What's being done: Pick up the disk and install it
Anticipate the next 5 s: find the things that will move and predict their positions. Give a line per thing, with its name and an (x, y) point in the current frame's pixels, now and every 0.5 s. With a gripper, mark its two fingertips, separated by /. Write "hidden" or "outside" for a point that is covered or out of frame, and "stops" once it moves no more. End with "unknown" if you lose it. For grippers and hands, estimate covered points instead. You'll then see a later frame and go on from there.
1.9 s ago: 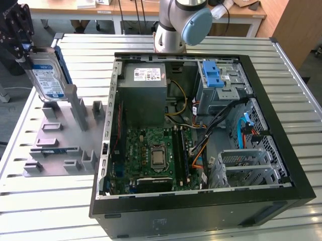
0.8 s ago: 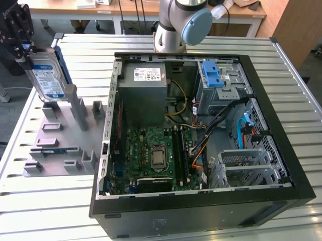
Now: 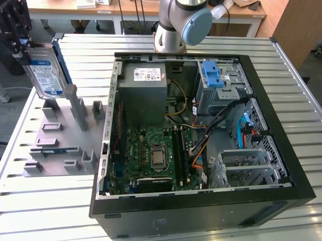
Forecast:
hard disk in blue caddy: (47, 72) (46, 69) (45, 67) (45, 65) (44, 63) (44, 62) (43, 60) (42, 59) (42, 56) (40, 54) (39, 52)
black robot gripper: (26, 64)/(28, 59) (24, 61)/(27, 56) (23, 59)/(25, 54) (22, 57)/(24, 52) (21, 54)/(24, 49) (20, 53)/(23, 48) (20, 51)/(22, 46) (19, 49)/(21, 44) (17, 47)/(20, 42) (16, 45)/(18, 40) (14, 42)/(17, 37)

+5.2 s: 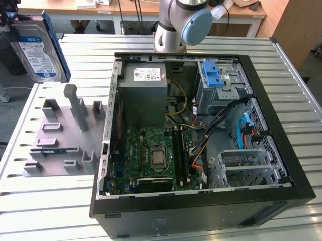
hard disk in blue caddy: (39, 51) (38, 49) (37, 46) (36, 44) (34, 40) (32, 36) (31, 33) (29, 31) (28, 28) (27, 25) (25, 22)
black robot gripper: (14, 41)/(16, 36) (12, 38)/(15, 33) (11, 36)/(14, 31) (9, 33)/(13, 28) (8, 29)/(11, 24) (5, 24)/(8, 19) (3, 21)/(6, 16) (2, 18)/(5, 13) outside outside outside

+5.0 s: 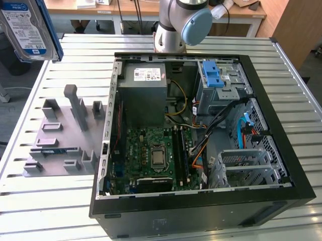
hard disk in blue caddy: (25, 22) (25, 23) (25, 23) (25, 24) (25, 24) (26, 25) (28, 25) (30, 26) (32, 26) (34, 27) (36, 28)

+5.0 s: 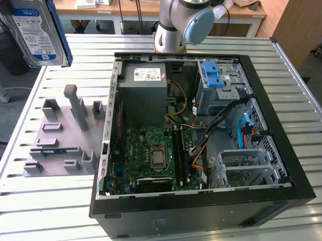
hard disk in blue caddy: (36, 28) (37, 28) (39, 29) (39, 27) (38, 27) (37, 28) (39, 29) (41, 30) (44, 31) (47, 32) (49, 32)
black robot gripper: (7, 14)/(10, 9) (9, 14)/(12, 9) (10, 15)/(13, 10) (10, 14)/(13, 9) (9, 13)/(12, 8) (9, 14)/(12, 9) (10, 15)/(13, 10) (13, 16)/(16, 11) (16, 17)/(19, 12) (19, 17)/(22, 12) (22, 18)/(25, 13)

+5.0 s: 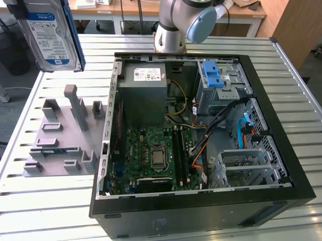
hard disk in blue caddy: (49, 32) (50, 34) (52, 36) (53, 38) (56, 39) (60, 40) (63, 40) (64, 40) (66, 40) (67, 40) (70, 40)
black robot gripper: (22, 18)/(25, 13) (22, 20)/(25, 15) (23, 22)/(26, 17) (25, 24)/(28, 19) (29, 25)/(32, 20) (32, 26)/(35, 21) (35, 26)/(38, 21) (37, 26)/(40, 21) (39, 26)/(42, 21) (41, 26)/(43, 21) (44, 26)/(46, 21)

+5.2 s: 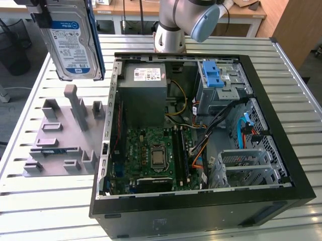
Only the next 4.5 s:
hard disk in blue caddy: (71, 41) (74, 42) (77, 43) (80, 43) (83, 44) (86, 45) (89, 45) (93, 46) (96, 47) (100, 48)
black robot gripper: (45, 27)/(48, 22) (48, 28)/(51, 23) (51, 29)/(53, 24) (54, 30)/(56, 25) (58, 31)/(60, 26) (61, 31)/(63, 26) (65, 32)/(67, 27) (69, 33)/(71, 28) (73, 33)/(75, 28) (77, 34)/(78, 29)

